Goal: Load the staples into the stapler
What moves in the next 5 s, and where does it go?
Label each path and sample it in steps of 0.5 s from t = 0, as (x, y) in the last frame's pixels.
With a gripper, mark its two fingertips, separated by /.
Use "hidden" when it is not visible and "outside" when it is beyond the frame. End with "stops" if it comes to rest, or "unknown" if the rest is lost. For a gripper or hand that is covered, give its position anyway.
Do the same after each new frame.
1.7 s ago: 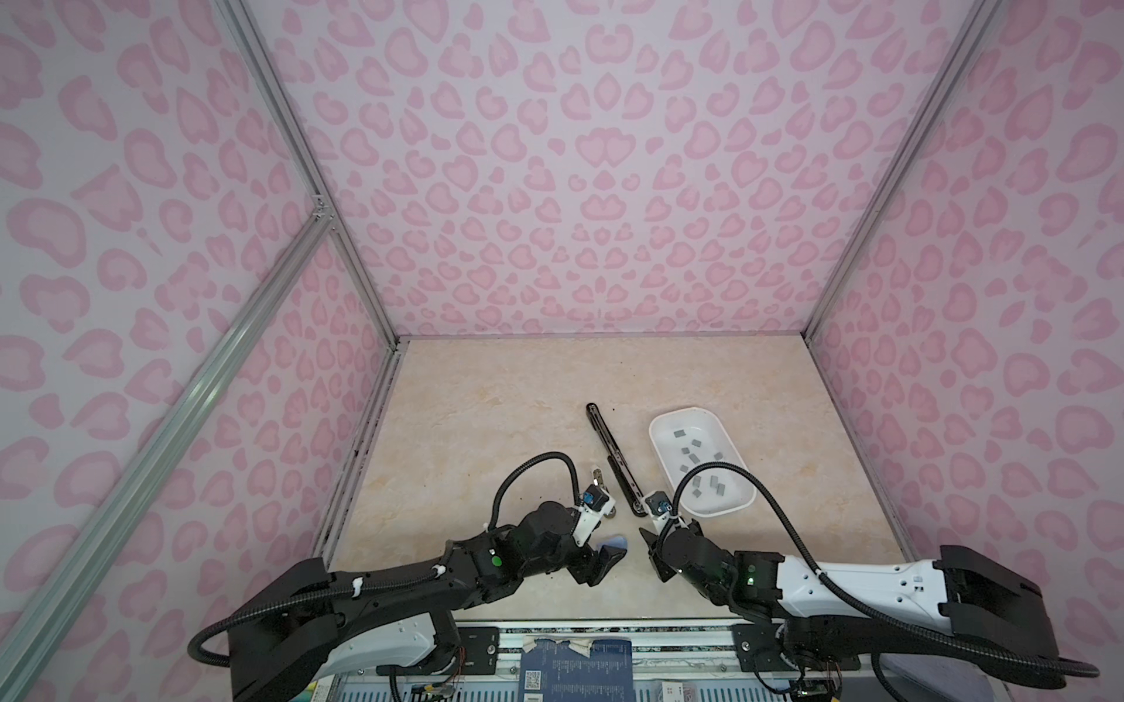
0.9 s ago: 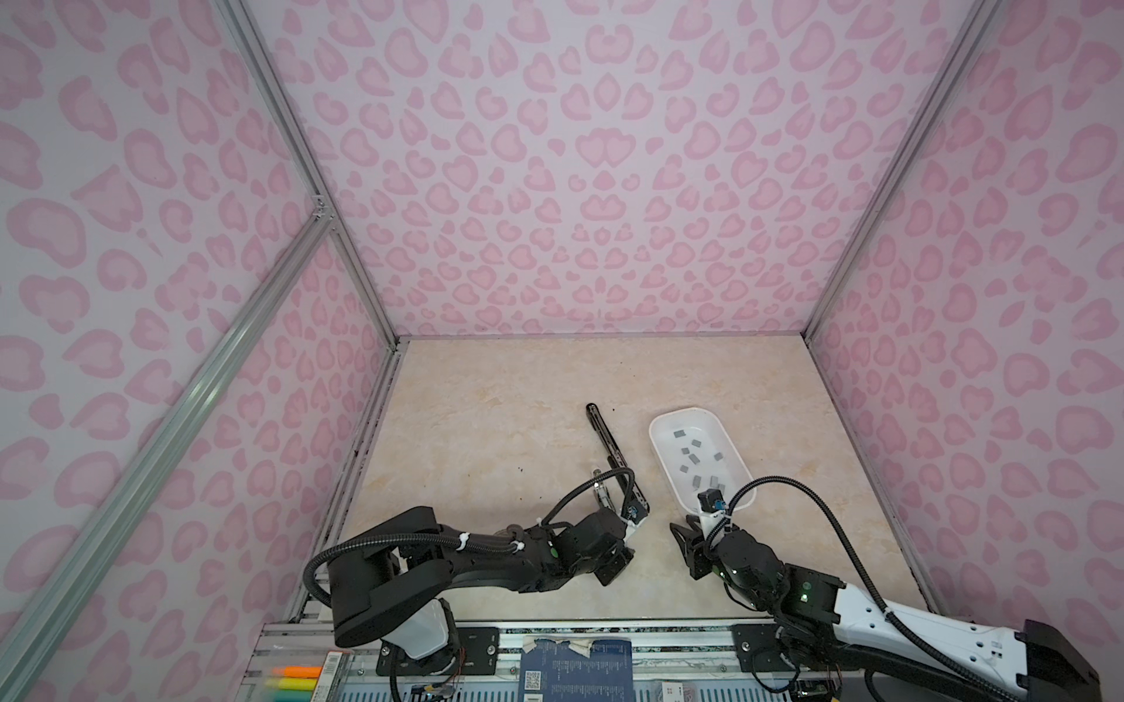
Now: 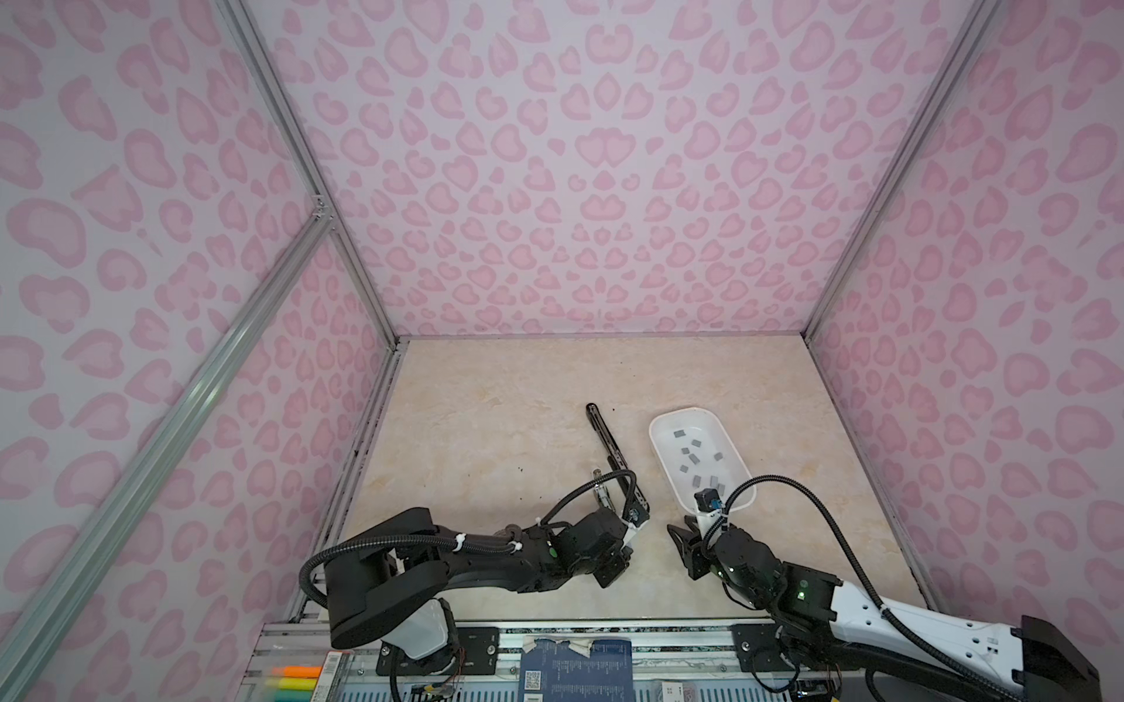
small blue stapler: (625, 551) (622, 548) (616, 549) (607, 548) (607, 548) (608, 549) (598, 545) (588, 543) (589, 556) (594, 571) (595, 579)
robot's left gripper: (624, 543)/(629, 550) (623, 541)/(630, 551) (617, 544)/(624, 555) (609, 539)/(617, 550) (609, 538)/(617, 549) (613, 542)/(620, 554) (604, 536)/(612, 547) (590, 526)/(598, 537) (596, 539)/(602, 551) (606, 560)/(610, 574) (606, 567)/(609, 582)
robot's right gripper: (668, 528)/(684, 520) (641, 546)/(654, 534) (619, 547)/(631, 536) (610, 553)/(621, 541) (630, 542)/(638, 533) (624, 547)/(626, 544) (606, 558)/(607, 556) (591, 568)/(593, 564) (601, 580)/(611, 552) (582, 614)/(586, 575) (575, 604)/(577, 585)

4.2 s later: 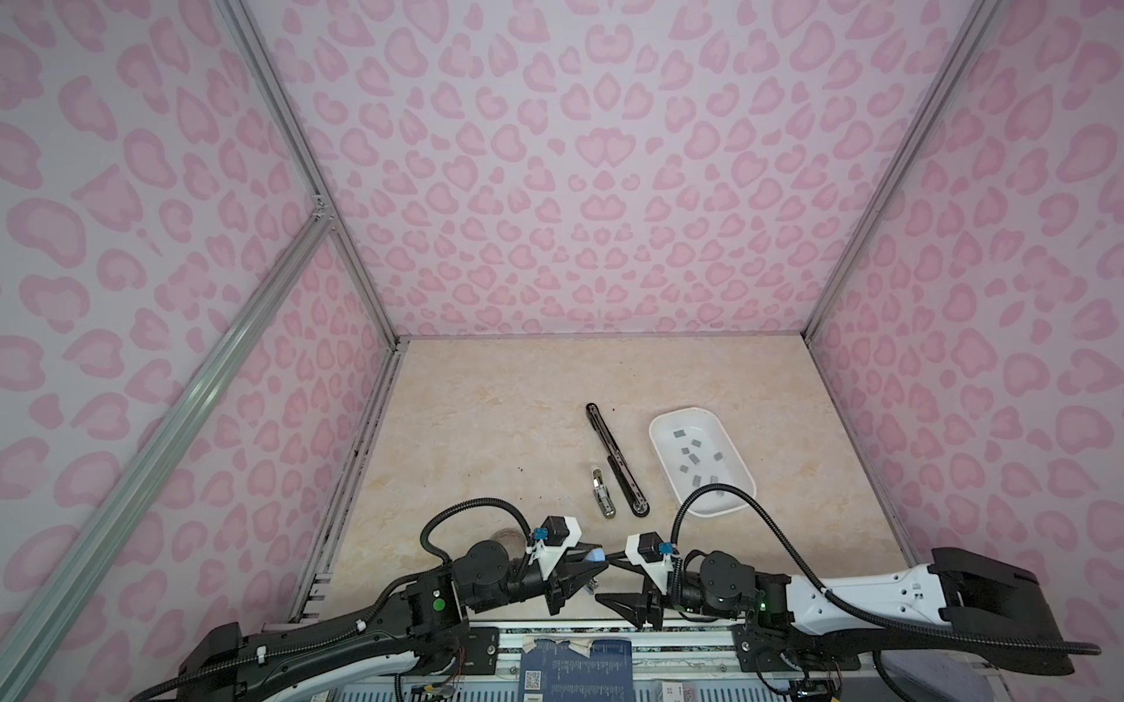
small blue stapler: (594, 567) (595, 574) (595, 579) (598, 546) hidden (583, 509) stops
robot's left gripper: (602, 550)/(607, 563) (606, 564)/(609, 579) (605, 568)/(608, 583) (570, 514)/(598, 554) (488, 499)/(534, 493) (491, 497)/(540, 491) (487, 497)/(537, 493) (480, 500)/(528, 497) (481, 479)/(530, 479) (486, 452)/(531, 449) (491, 448)/(537, 445)
robot's right gripper: (596, 598)/(604, 562) (577, 613)/(581, 578) (573, 600)/(574, 587) (579, 558)/(584, 549) (587, 518)/(596, 513) (581, 510)/(590, 506) (577, 512)/(591, 505) (586, 504)/(605, 495) (650, 447)/(672, 444) (671, 423)/(684, 423) (685, 432)/(701, 434)

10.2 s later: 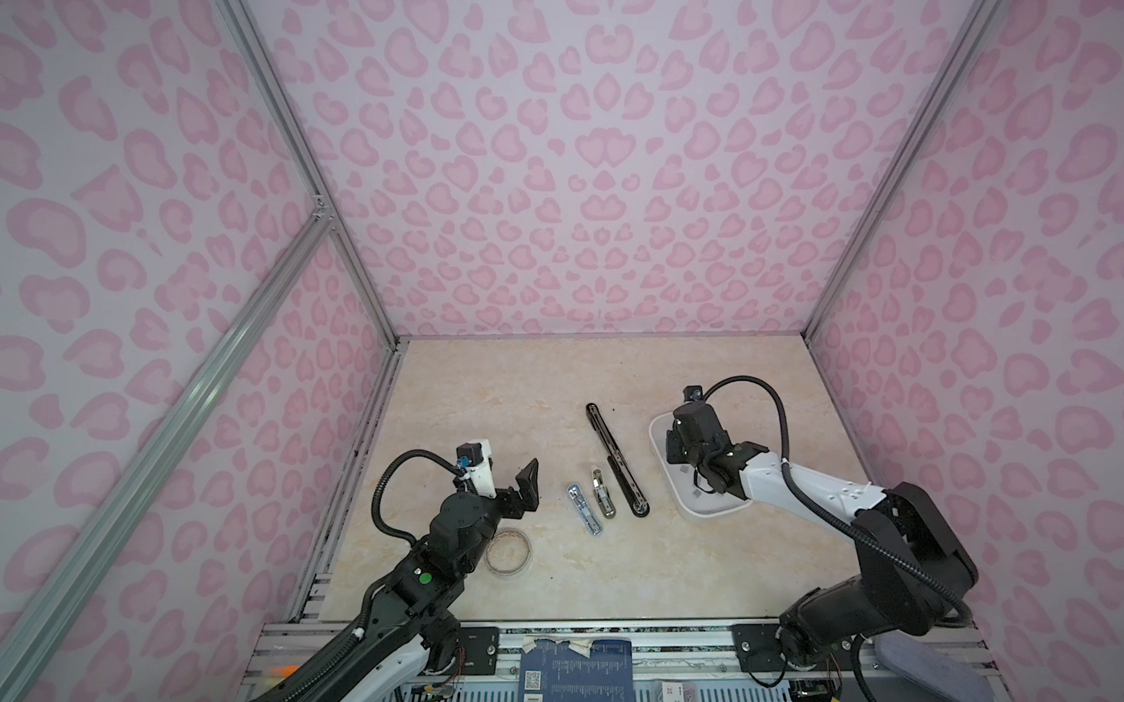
robot's left gripper: (492, 459)/(535, 461) (491, 471)/(532, 468) (482, 482)/(523, 476) (468, 482)/(510, 475) stops
robot's right gripper: (678, 435)/(682, 434) (657, 456)/(661, 455) (641, 477)/(645, 476) (637, 478)/(641, 477) (637, 482)/(641, 481) stops

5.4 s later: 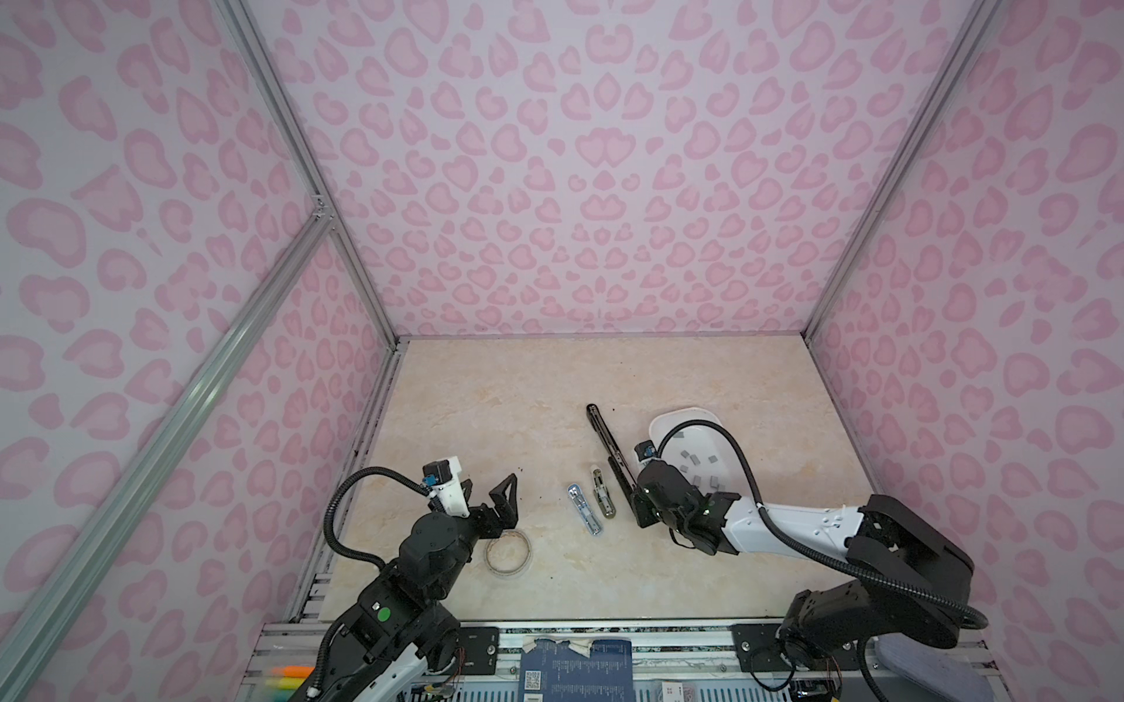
robot's left gripper: (471, 481)/(514, 476) (471, 481)/(513, 477) (475, 480)/(518, 477) (486, 457)/(532, 459) (503, 393)/(550, 400) (498, 390)/(545, 398) (503, 391)/(548, 400) (507, 391)/(552, 400) (509, 390)/(554, 400) (499, 401)/(545, 408) (457, 429)/(503, 423)
robot's right gripper: (635, 492)/(640, 490) (638, 497)/(645, 494) (645, 467)/(659, 463) (684, 442)/(697, 441) (690, 455)/(701, 453) (691, 463)/(701, 461) (688, 460)/(700, 458) (690, 458)/(698, 457) (690, 457)/(696, 456) (691, 457)/(696, 456) (700, 448)/(705, 448)

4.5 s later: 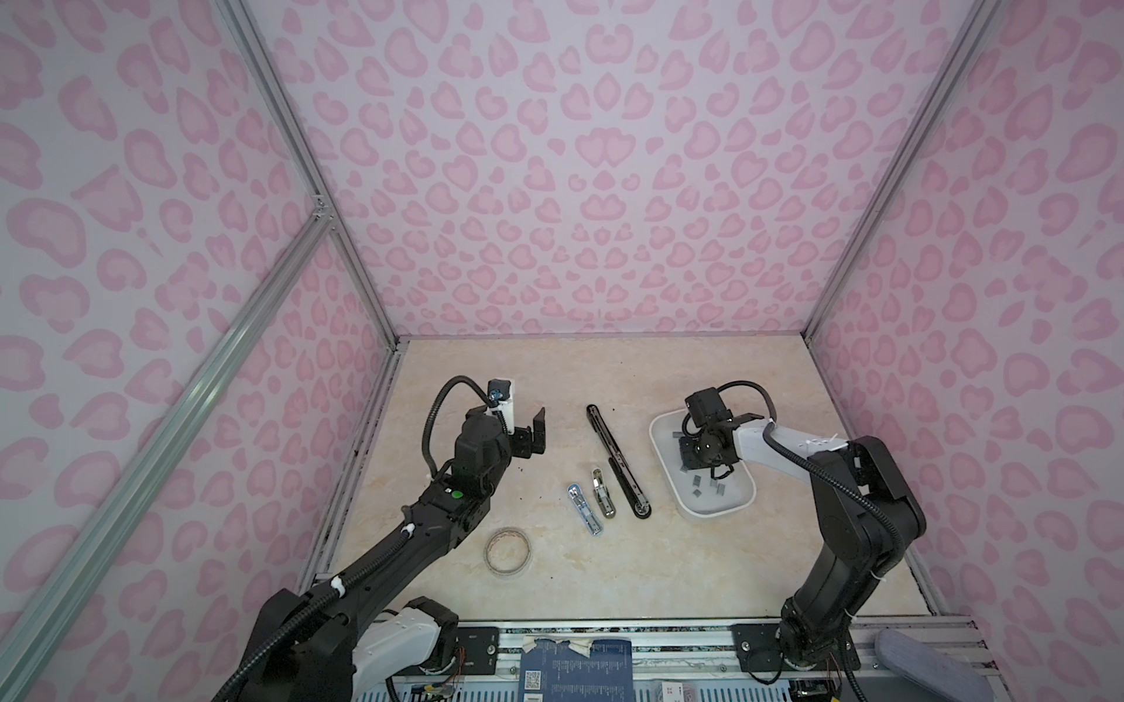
robot's left gripper: (496, 404)/(542, 410) (455, 431)/(501, 423) (498, 440)/(537, 440) (533, 445)/(568, 462) (521, 445)/(558, 462) (519, 445)/(556, 461) (516, 444)/(554, 459) (506, 443)/(545, 455) stops
robot's right gripper: (691, 457)/(697, 457) (701, 447)/(705, 447) (667, 448)/(671, 447) (617, 481)/(621, 479) (599, 497)/(603, 495) (601, 497)/(605, 495) (585, 505)/(588, 503) (583, 512)/(587, 510) stops

